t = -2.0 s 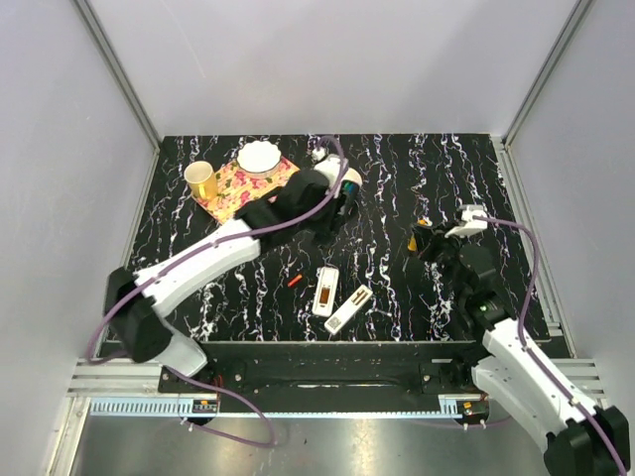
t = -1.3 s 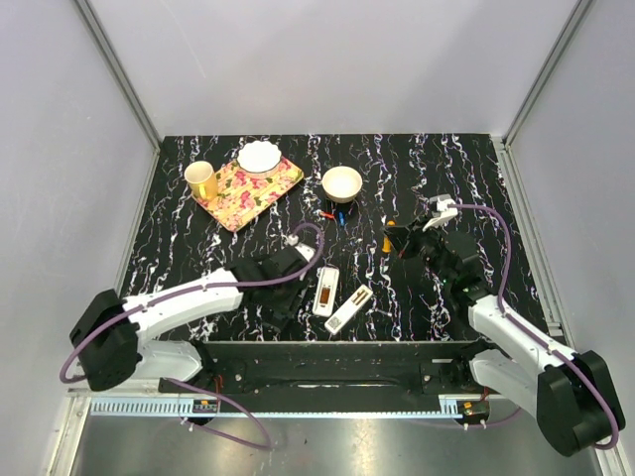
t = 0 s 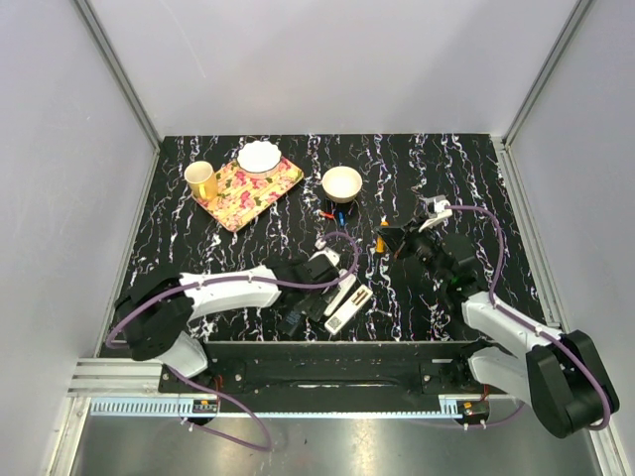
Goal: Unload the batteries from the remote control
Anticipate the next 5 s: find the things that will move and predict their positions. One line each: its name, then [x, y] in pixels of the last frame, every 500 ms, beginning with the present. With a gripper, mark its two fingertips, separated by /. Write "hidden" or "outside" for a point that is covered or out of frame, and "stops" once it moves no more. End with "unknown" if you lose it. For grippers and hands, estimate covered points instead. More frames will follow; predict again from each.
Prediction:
orange-handled screwdriver: [380, 245] [369, 249] [346, 247] [336, 248] [327, 252] [327, 259] [325, 255] stops
left gripper: [303, 298]/[319, 310] [297, 295]/[309, 308] [299, 298]/[310, 312] [298, 293]/[309, 309] [301, 285]/[309, 304] [302, 284]/[308, 305] [301, 286]/[307, 306] [295, 291]/[302, 309] stops
right gripper: [377, 229]/[383, 235] [366, 232]/[372, 238] [343, 230]/[349, 236] [332, 232]/[339, 237] [323, 238]/[330, 243] [322, 251]/[330, 252] [320, 246]/[328, 247] stops

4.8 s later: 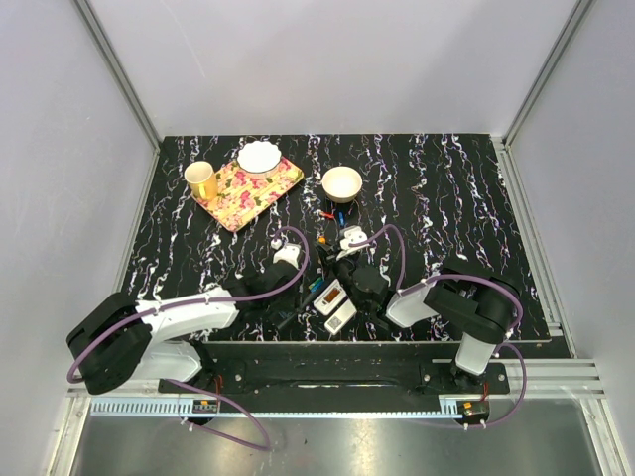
right gripper: [317, 246]/[325, 247] [317, 247]/[326, 248] [320, 245]/[328, 247] [323, 243]/[331, 246] [327, 240]/[334, 245] [331, 239]/[338, 244] [335, 239]/[341, 244] [335, 238]/[340, 244] [332, 237]/[339, 243] [332, 236]/[339, 242] [325, 240]/[331, 245]

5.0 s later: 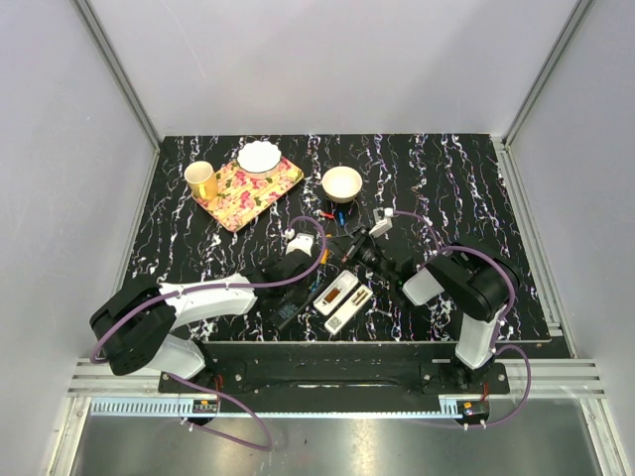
orange-handled screwdriver: [323, 258] [322, 263] [331, 253] [332, 252] [321, 262] [314, 267] [309, 266] [310, 267] [311, 266] [317, 262] [320, 257]
left gripper: [296, 287]/[305, 298] [296, 287]/[305, 298] [296, 287]/[305, 298] [294, 289]/[302, 302] [290, 296]/[296, 312] [289, 301]/[294, 319] [293, 301]/[298, 318] [294, 300]/[300, 318] [295, 300]/[301, 318] [295, 300]/[301, 318] [305, 289]/[304, 318]
right gripper: [324, 240]/[330, 245] [324, 244]/[330, 249] [331, 235]/[337, 240] [330, 237]/[336, 242] [316, 248]/[324, 252] [307, 255]/[316, 258] [303, 254]/[311, 256] [304, 255]/[312, 257] [305, 255]/[313, 256] [311, 252]/[319, 253] [314, 247]/[322, 249]

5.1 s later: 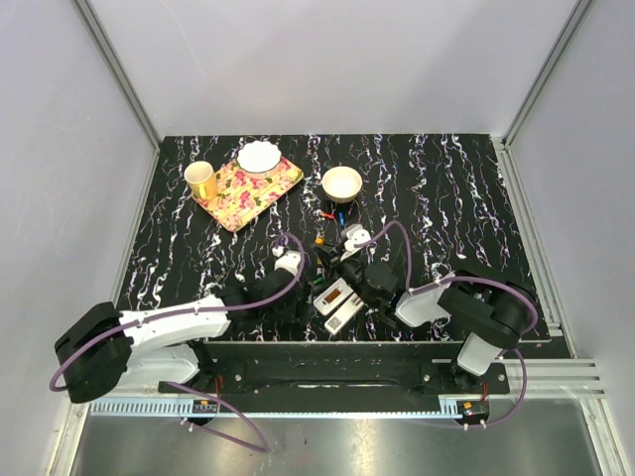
black remote control: [299, 298] [297, 298] [300, 298] [309, 299] stops
orange-handled screwdriver: [320, 257] [325, 259] [329, 259] [330, 259] [325, 262] [318, 262] [311, 258] [308, 263] [316, 260] [332, 248] [337, 246]
green battery: [316, 282] [316, 282] [313, 280] [307, 276] hidden hidden hidden hidden hidden [305, 274] [305, 274]
left gripper: [307, 287]/[305, 317] [293, 275]/[293, 307] [292, 271]/[292, 306] [304, 276]/[301, 314] [310, 271]/[309, 304] [315, 266]/[314, 287] [319, 268]/[317, 277] [319, 275]/[318, 280] [319, 276]/[320, 282] [313, 274]/[319, 284] [304, 274]/[313, 285]
right gripper: [315, 246]/[322, 248] [322, 248]/[329, 250] [325, 248]/[333, 250] [326, 248]/[334, 250] [321, 252]/[329, 254] [320, 250]/[324, 257] [331, 238]/[326, 253] [336, 233]/[328, 254] [326, 240]/[325, 256] [338, 231]/[342, 239] [342, 232]/[348, 236]

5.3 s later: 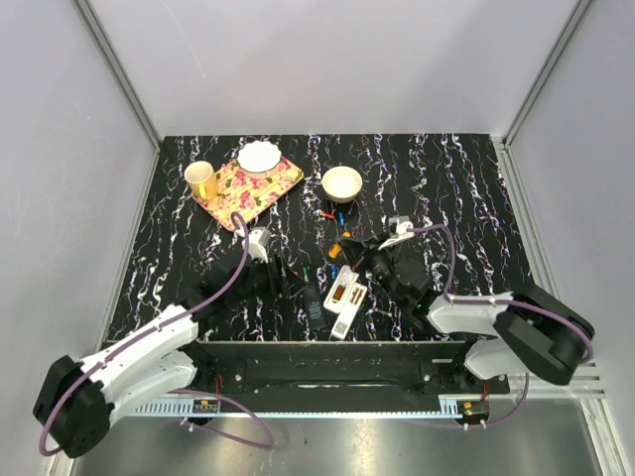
orange-handled screwdriver: [334, 252] [323, 264] [316, 260] [313, 257] [311, 256] [312, 258] [313, 257] [315, 255] stops
right gripper: [338, 239]/[345, 243] [322, 253]/[329, 256] [314, 248]/[322, 251] [310, 245]/[318, 248] [309, 245]/[317, 248] [309, 247]/[317, 249] [312, 246]/[320, 248] [316, 240]/[323, 244] stops

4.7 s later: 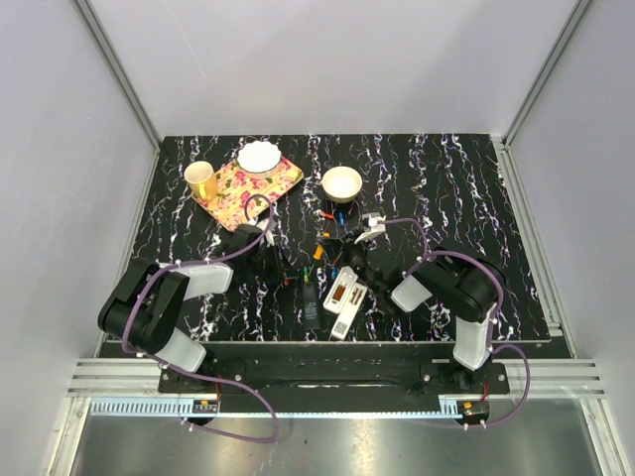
orange-handled screwdriver: [317, 255] [319, 253] [322, 251] [323, 250] [321, 251] [320, 254] [319, 255] [315, 253] [320, 244] [340, 232] [365, 243]
left gripper: [295, 272]/[300, 278] [296, 271]/[301, 277] [300, 273]/[304, 279] [302, 277]/[307, 283] [304, 278]/[309, 283] [304, 278]/[309, 284] [304, 279]/[309, 285] [306, 278]/[311, 285] [306, 262]/[307, 274] [304, 234]/[290, 254] [287, 239]/[273, 261]
right gripper: [319, 239]/[326, 243] [322, 237]/[329, 241] [325, 234]/[332, 238] [326, 234]/[332, 238] [323, 234]/[329, 238] [321, 236]/[328, 240] [319, 237]/[326, 241] [315, 235]/[322, 239] [319, 225]/[327, 229] [341, 213]/[348, 218] [363, 224]/[370, 228]

